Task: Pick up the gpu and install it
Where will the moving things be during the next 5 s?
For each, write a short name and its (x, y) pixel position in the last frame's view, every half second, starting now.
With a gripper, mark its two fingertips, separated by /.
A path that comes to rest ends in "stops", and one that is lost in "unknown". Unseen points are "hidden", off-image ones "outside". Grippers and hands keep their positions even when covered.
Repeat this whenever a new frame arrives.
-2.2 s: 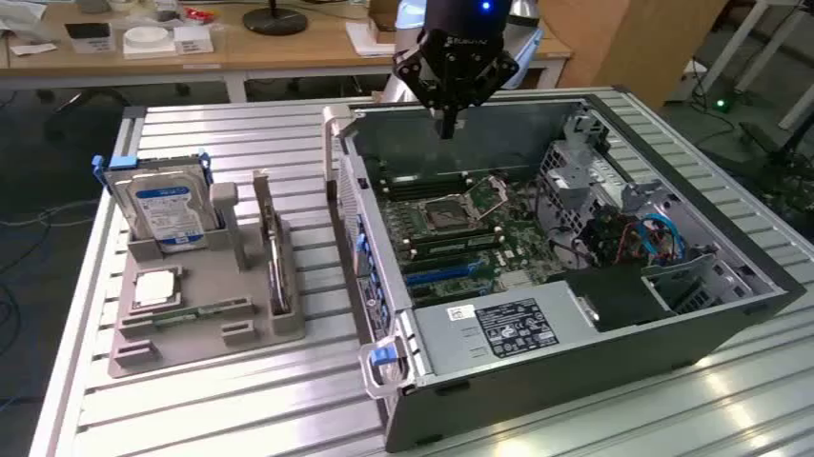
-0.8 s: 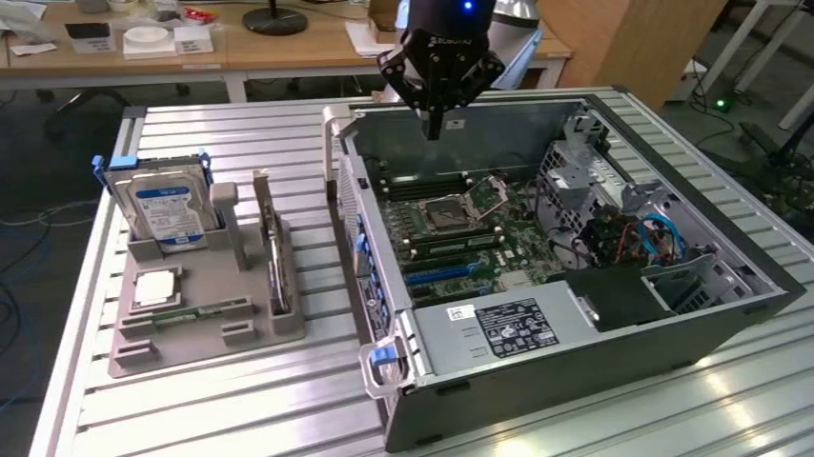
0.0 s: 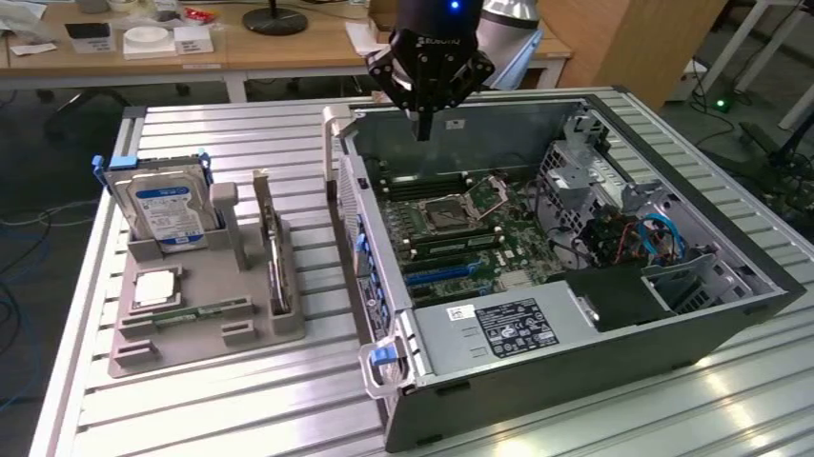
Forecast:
gripper: (421, 135)/(420, 135) (416, 136)/(415, 136) (405, 137)/(404, 137) (396, 137)/(396, 137) (391, 138)/(391, 138) (386, 138)/(385, 138) (379, 139)/(379, 139) (372, 139)/(372, 139) (365, 140)/(364, 140) (358, 141)/(358, 141) (351, 141)/(351, 141)

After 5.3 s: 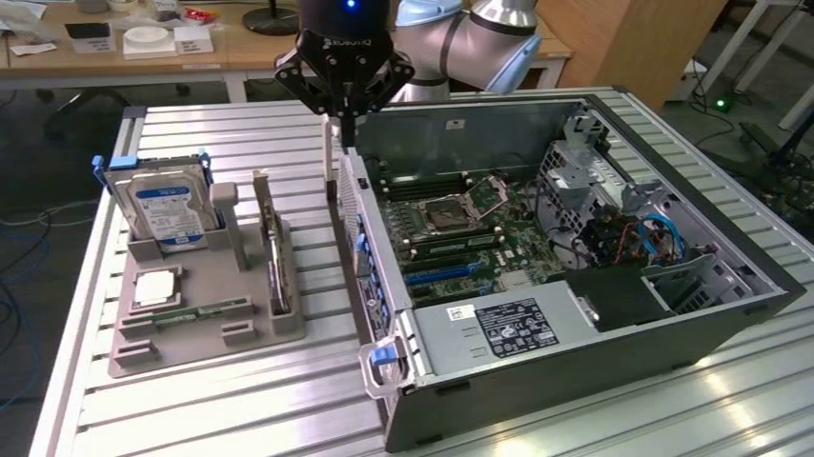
gripper: (347, 142)/(346, 142) (340, 142)/(340, 142) (334, 143)/(333, 143) (327, 143)/(326, 143) (320, 144)/(319, 144) (313, 145)/(312, 145) (306, 145)/(306, 145) (299, 146)/(298, 146) (290, 147)/(290, 147) (282, 148)/(281, 148) (273, 149)/(273, 149)

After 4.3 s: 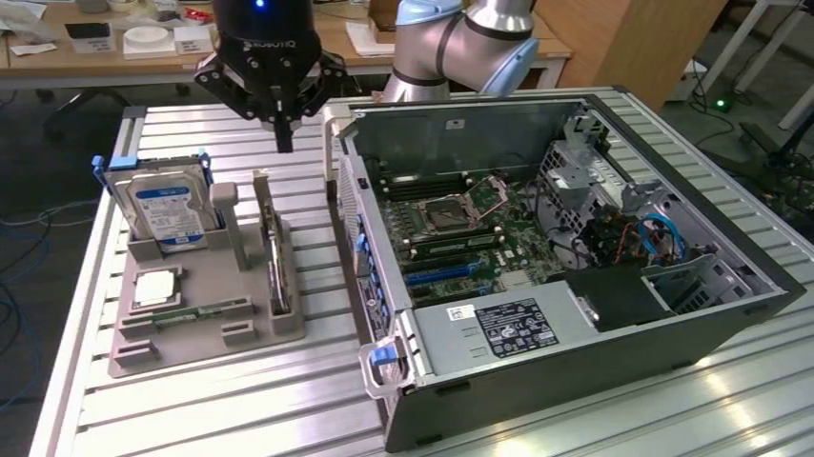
gripper: (285, 147)/(285, 147) (277, 148)/(276, 148) (268, 149)/(268, 149) (260, 150)/(260, 150) (252, 151)/(252, 151) (244, 152)/(244, 152) (243, 152)/(243, 152) (243, 152)/(243, 152) (243, 152)/(243, 152) (250, 152)/(236, 153) (260, 151)/(226, 153)

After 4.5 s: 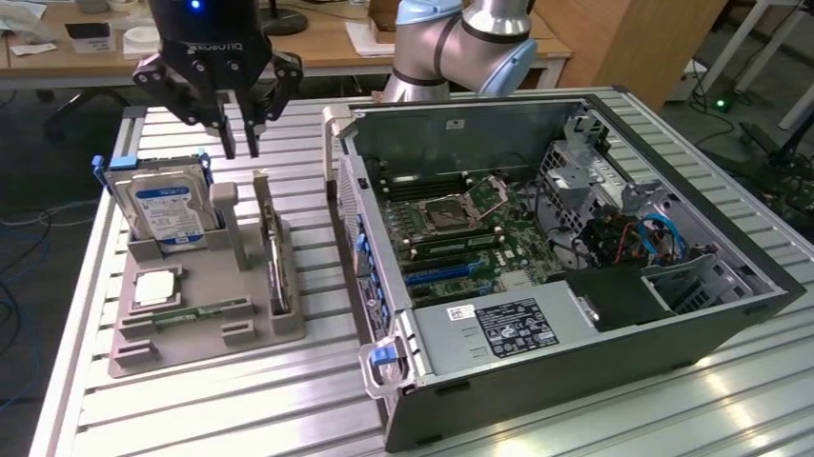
gripper: (250, 152)/(236, 153) (260, 151)/(226, 153) (259, 151)/(225, 154) (259, 152)/(225, 155) (259, 153)/(225, 156) (259, 153)/(225, 157) (260, 155)/(226, 159) (260, 160)/(227, 164) (261, 164)/(228, 169) (261, 166)/(228, 171) (262, 171)/(229, 177)

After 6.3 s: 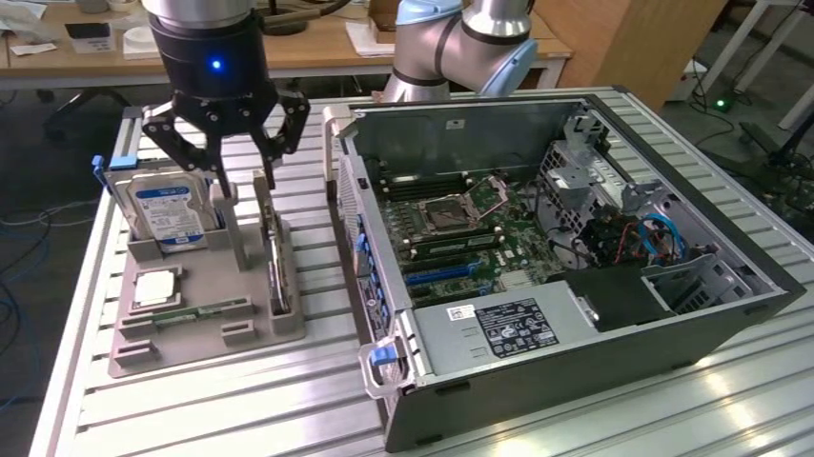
gripper: (268, 185)/(229, 192) (270, 189)/(230, 196) (272, 195)/(233, 201) (273, 200)/(235, 207) (275, 206)/(237, 213) (277, 212)/(240, 219) (279, 217)/(243, 224) (281, 223)/(245, 230) (282, 228)/(246, 235) stops

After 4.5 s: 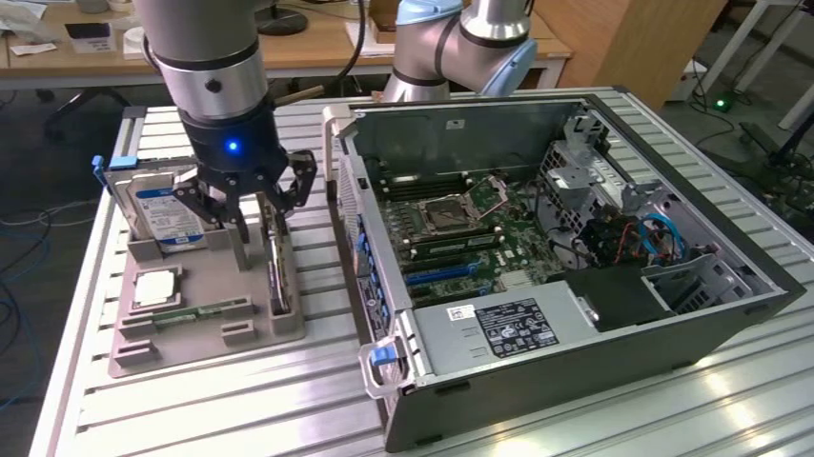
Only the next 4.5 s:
gripper: (282, 231)/(247, 238) (282, 231)/(247, 238) (282, 232)/(246, 239) (278, 236)/(242, 242) (277, 238)/(242, 244) (281, 240)/(246, 246) (283, 245)/(248, 250) (284, 249)/(250, 255) (285, 253)/(252, 258) (287, 256)/(254, 261)

